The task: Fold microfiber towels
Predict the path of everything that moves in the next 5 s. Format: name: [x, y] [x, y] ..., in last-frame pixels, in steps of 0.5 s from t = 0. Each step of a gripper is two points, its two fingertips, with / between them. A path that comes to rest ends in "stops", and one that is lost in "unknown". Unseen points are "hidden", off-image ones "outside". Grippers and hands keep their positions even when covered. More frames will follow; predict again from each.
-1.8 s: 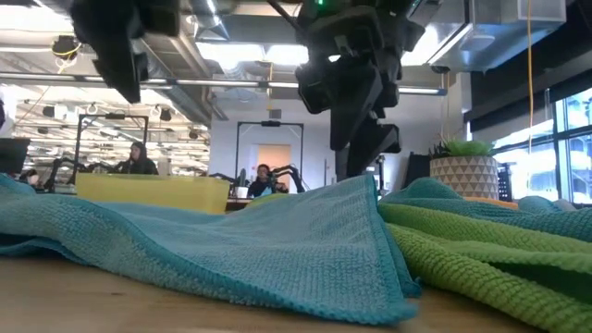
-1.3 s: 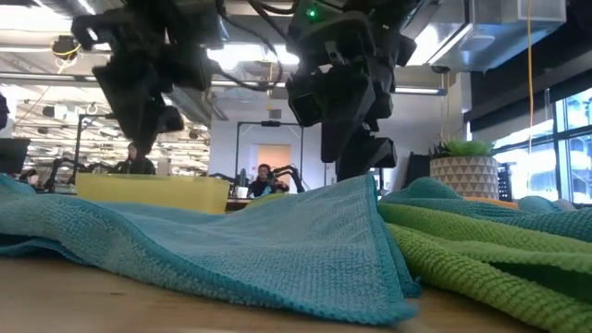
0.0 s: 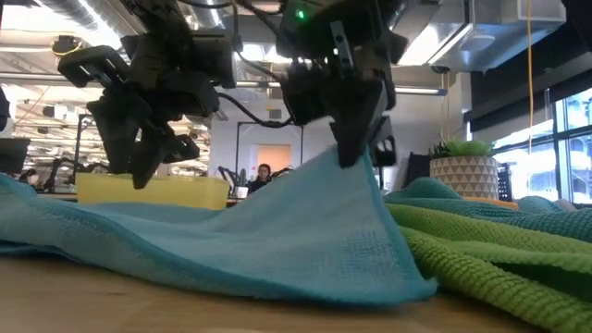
light blue microfiber towel: [259, 237] [266, 225] [268, 218] [268, 214] [268, 211] [268, 211] [274, 208] [282, 207] [290, 206] stops
green microfiber towel: [487, 256] [489, 256] [490, 255] [490, 253] [490, 249] [490, 248] [490, 242] [484, 243] [476, 246] [468, 247] [467, 247]
robot's left gripper: [139, 186]/[120, 173] [168, 190]/[149, 177] [166, 204]/[150, 190] [147, 218]/[129, 205] [161, 212]/[146, 201] [172, 213]/[156, 203] [145, 229]/[128, 218] [153, 224]/[138, 215] [159, 222]/[145, 216] [172, 199]/[160, 195] [216, 182]/[206, 174]
robot's right gripper: [345, 168]/[345, 169] [362, 156]/[362, 156] [353, 151]/[353, 151] [353, 148]/[353, 148] [352, 144]/[352, 144] [354, 144]/[354, 144] [351, 139]/[351, 139] [351, 138]/[351, 138] [374, 150]/[374, 150] [369, 150]/[369, 150] [367, 149]/[366, 150]

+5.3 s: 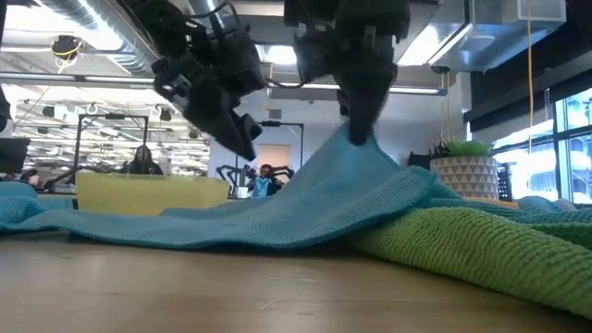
light blue microfiber towel: [292, 203] [283, 191] [280, 187] [280, 183] [285, 179] [285, 179] [282, 179] [279, 180] [263, 177] [228, 170] [192, 163]
green microfiber towel: [467, 247] [461, 248] [459, 248] [457, 248] [455, 247] stops
robot's left gripper: [252, 157]/[240, 147] [275, 127]/[263, 115] [301, 89]/[288, 71] [311, 112]/[299, 96] [264, 163]/[252, 151] [224, 206]/[212, 198] [195, 214]/[186, 206] [180, 207]/[180, 206] [157, 177]/[157, 177] [126, 113]/[126, 113] [117, 78]/[117, 78]
robot's right gripper: [355, 144]/[355, 144] [327, 102]/[327, 103] [327, 102]/[327, 103] [322, 82]/[322, 82] [334, 79]/[334, 79] [337, 76]/[337, 76] [339, 76]/[339, 77] [338, 77]/[337, 78] [334, 88]/[335, 88] [325, 104]/[326, 105] [301, 104]/[303, 107]

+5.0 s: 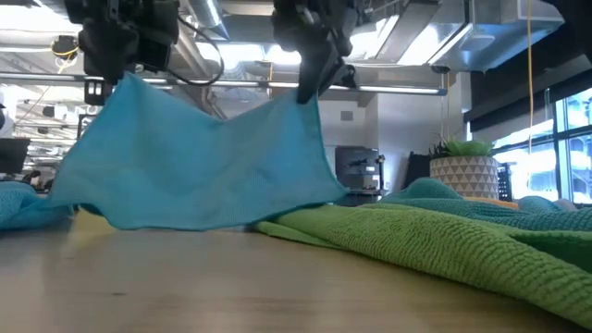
light blue microfiber towel: [192, 163] [144, 175] [132, 171] [131, 163] [137, 163] [155, 169] [172, 180] [183, 171] [209, 137] [280, 147] [270, 156]
robot's left gripper: [117, 78]/[117, 78] [99, 88]/[99, 88] [115, 80]/[115, 80] [133, 66]/[133, 66] [140, 65]/[140, 65] [165, 67]/[165, 67] [172, 58]/[172, 58] [156, 43]/[156, 43] [60, 10]/[60, 10] outside outside
robot's right gripper: [301, 104]/[303, 107] [290, 101]/[307, 116] [190, 27]/[211, 58] [156, 37]/[183, 73] [117, 60]/[146, 95] [127, 88]/[157, 119] [110, 135]/[140, 161] [128, 177]/[130, 179] [283, 124]/[283, 125] [345, 65]/[345, 66] [328, 84]/[328, 85]

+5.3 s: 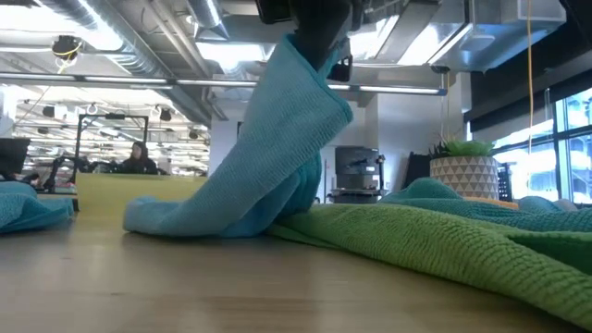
light blue microfiber towel: [264, 162] [254, 159] [225, 130] [240, 69] [243, 71] [245, 73] [247, 74] [251, 78] [258, 84] [260, 87] [262, 89]
robot's left gripper: outside outside outside outside outside [206, 1]/outside [199, 26]/[201, 20] [213, 16]/[218, 6] [217, 31]/[223, 18] [221, 22]/[228, 14] [231, 20]/[238, 9]
robot's right gripper: [299, 86]/[299, 87] [284, 85]/[284, 86] [255, 16]/[256, 17] outside [262, 5]/[263, 6] [263, 7]/[263, 8] [265, 12]/[265, 13] [269, 16]/[269, 17] [273, 19]/[273, 20] [276, 22]/[277, 23] [278, 23]/[278, 24]

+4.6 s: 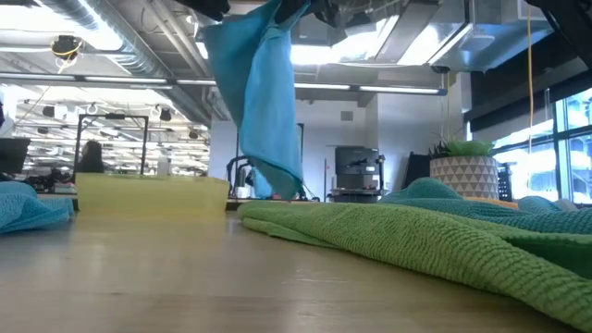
light blue microfiber towel: [261, 88] [263, 90] [270, 94] [272, 95] [276, 97] [290, 104] [286, 103] stops
robot's left gripper: [222, 19]/[228, 12] [238, 21]/[246, 9] [249, 54]/[258, 47] [233, 62]/[243, 59] [232, 61]/[236, 58] [224, 56]/[224, 56] [237, 41]/[244, 33] [227, 45]/[241, 36] [218, 53]/[232, 50] [225, 55]/[240, 48] [228, 72]/[239, 67]
robot's right gripper: [278, 23]/[278, 24] [278, 23]/[278, 24] [281, 25]/[281, 26] [281, 26]/[282, 26] [285, 30]/[286, 30] [294, 38]/[295, 38] [294, 38]/[295, 39] [293, 35]/[294, 35] stops

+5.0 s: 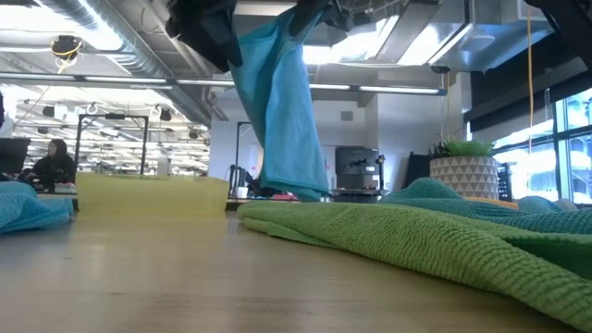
robot's left gripper: [228, 72]/[239, 67] [231, 71]/[241, 67] [232, 57]/[232, 57] outside [252, 17]/[253, 17] [239, 54]/[239, 54] [217, 65]/[217, 65] outside [250, 22]/[261, 6] [273, 20]/[289, 5] [277, 40]/[291, 30]

